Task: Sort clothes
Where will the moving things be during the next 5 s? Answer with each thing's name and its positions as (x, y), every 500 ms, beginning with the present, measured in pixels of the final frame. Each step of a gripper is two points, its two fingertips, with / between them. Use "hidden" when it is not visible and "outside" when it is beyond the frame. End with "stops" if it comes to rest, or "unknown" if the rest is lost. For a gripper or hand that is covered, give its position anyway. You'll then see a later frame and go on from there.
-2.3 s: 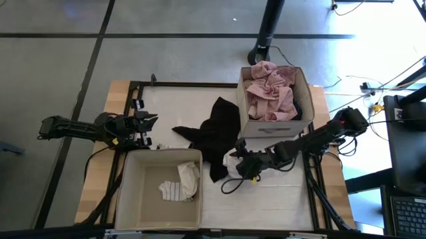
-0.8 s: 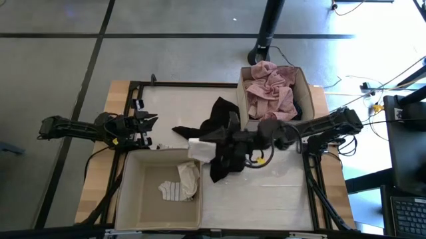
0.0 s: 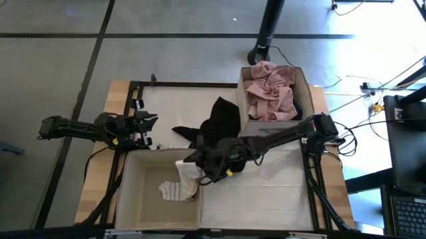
white sock with tag: (189, 173) (189, 173) (188, 173) (187, 173) (185, 175) (184, 177) (182, 179) stops
black garment: (215, 135) (215, 135) (215, 135) (215, 135) (215, 134) (215, 132) (215, 130) (212, 125) (205, 125) (192, 127) (192, 136)
robot's right gripper: (184, 162)/(183, 162) (199, 160)/(195, 153) (230, 160)/(226, 152) (220, 157)/(219, 147) (223, 156)/(222, 148) (224, 150)/(223, 149) (226, 134)/(226, 133) (223, 119)/(223, 118) (216, 105)/(217, 103) (199, 111)/(199, 110) (185, 136)/(185, 135)

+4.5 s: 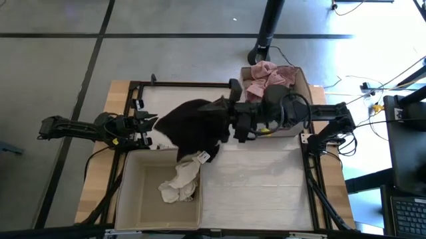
black garment: (192, 127) (192, 137) (193, 146) (194, 151) (194, 151) (194, 151) (194, 151) (193, 151) (191, 152) (190, 161) (183, 177)
robot's right gripper: (198, 113)/(198, 111) (184, 140)/(184, 138) (174, 164)/(171, 161) (188, 164)/(181, 156) (214, 155)/(206, 145) (240, 155)/(233, 145) (220, 162)/(219, 151) (210, 156)/(210, 150) (202, 142)/(202, 142) (195, 153)/(194, 152) (184, 170)/(184, 169)

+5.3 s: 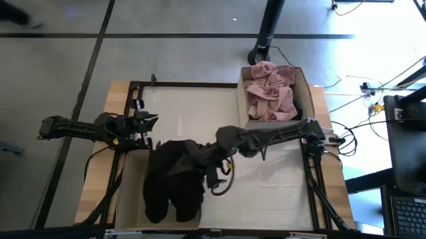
black garment: (173, 179) (180, 184) (170, 193) (167, 196) stops
black striped sock: hidden hidden (208, 152) (208, 152) (208, 152) (208, 152) (218, 145) (198, 140) (194, 152) (190, 164) (188, 171)
robot's right gripper: (168, 178)/(168, 177) (184, 167)/(180, 163) (226, 155)/(217, 146) (231, 159)/(224, 151) (218, 163)/(214, 154) (216, 152)/(215, 150) (218, 140)/(218, 139) (199, 135)/(199, 135) (177, 155)/(177, 155) (178, 166)/(178, 165) (182, 169)/(181, 169)

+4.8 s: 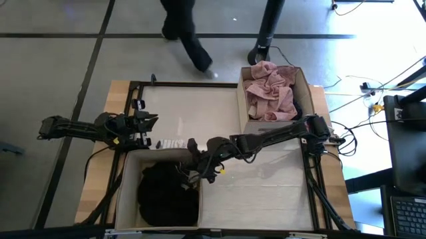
black garment: (167, 196) (167, 196) (168, 195) (185, 185) (187, 183) (190, 181) stops
black striped sock: (187, 171) (188, 170) (195, 167) (214, 164) (215, 163) (218, 164) stops
beige fabric bin: (160, 189) (160, 189) (163, 191) (186, 181) (185, 177) (187, 175) stops
robot's left gripper: (156, 116)/(156, 118) (156, 116)/(156, 118) (156, 116)/(156, 118) (156, 117)/(157, 118) (157, 117)/(157, 118) (173, 101)/(174, 102) (153, 100)/(154, 101) (145, 127)/(145, 128) (139, 141)/(140, 142) (150, 146)/(150, 147) (148, 146)/(148, 147)
robot's right gripper: (181, 169)/(181, 169) (185, 170)/(182, 165) (201, 162)/(196, 155) (223, 156)/(217, 150) (224, 155)/(218, 148) (231, 158)/(225, 151) stops

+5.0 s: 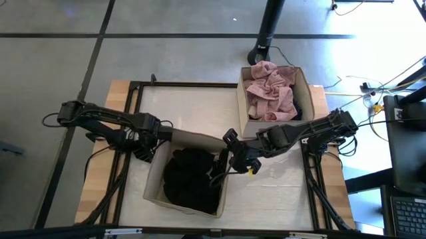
black garment: (191, 181) (197, 178) (204, 176) (208, 175) stops
black striped sock: (220, 164) (225, 162) (230, 160) (234, 159) stops
black striped sock with tag: (142, 150) (143, 151) (145, 152) (147, 152) (150, 153) (152, 153) (167, 131) (182, 132) (197, 148) (201, 152) (202, 153)
beige fabric bin: (189, 173) (196, 171) (202, 169) (206, 167) stops
robot's left gripper: (148, 146)/(148, 147) (143, 140)/(144, 141) (142, 141)/(145, 146) (146, 144)/(149, 150) (146, 152)/(148, 157) (153, 154)/(153, 154) (159, 131)/(160, 131) (179, 133)/(179, 133) (191, 151)/(191, 151) (194, 143)/(193, 148) (164, 122)/(165, 129)
robot's right gripper: (231, 158)/(225, 151) (220, 159)/(215, 151) (233, 159)/(227, 152) (240, 155)/(234, 148) stops

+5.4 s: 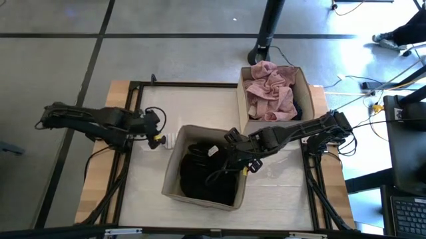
black garment: (208, 175) (208, 175) (208, 175) (208, 175) (208, 175) (208, 175) (208, 175) (208, 175) (202, 174) (188, 173) (174, 172)
black striped sock: (234, 159) (234, 159) (234, 159) (234, 159) (234, 159) (234, 159) (234, 159) (234, 159) (227, 157) (209, 154) (191, 151)
black striped sock with tag: (202, 153) (202, 153) (202, 153) (202, 153) (202, 153) (202, 153) (202, 153) (202, 153) (195, 154) (179, 154) (163, 155)
white striped sock: (173, 141) (173, 141) (173, 141) (172, 142) (168, 135) (172, 112) (188, 136) (196, 150) (191, 155) (173, 158) (156, 161)
beige fabric bin: (206, 167) (206, 167) (206, 167) (206, 167) (206, 167) (206, 167) (206, 167) (206, 167) (200, 167) (184, 167) (168, 167)
robot's left gripper: (157, 127)/(160, 132) (158, 130)/(162, 134) (165, 134)/(168, 138) (162, 137)/(164, 139) (157, 127)/(157, 127) (158, 103)/(158, 103) (178, 116)/(178, 116) (196, 138)/(196, 141) (181, 134)/(182, 142) (167, 146)/(169, 153) (145, 149)/(148, 156)
robot's right gripper: (236, 156)/(230, 148) (236, 156)/(230, 148) (236, 156)/(230, 148) (236, 156)/(231, 148) (236, 156)/(231, 148) (236, 156)/(231, 148) (237, 155)/(232, 148) (257, 161)/(252, 152) (259, 159)/(256, 151) (233, 161)/(230, 154) (210, 170)/(206, 164)

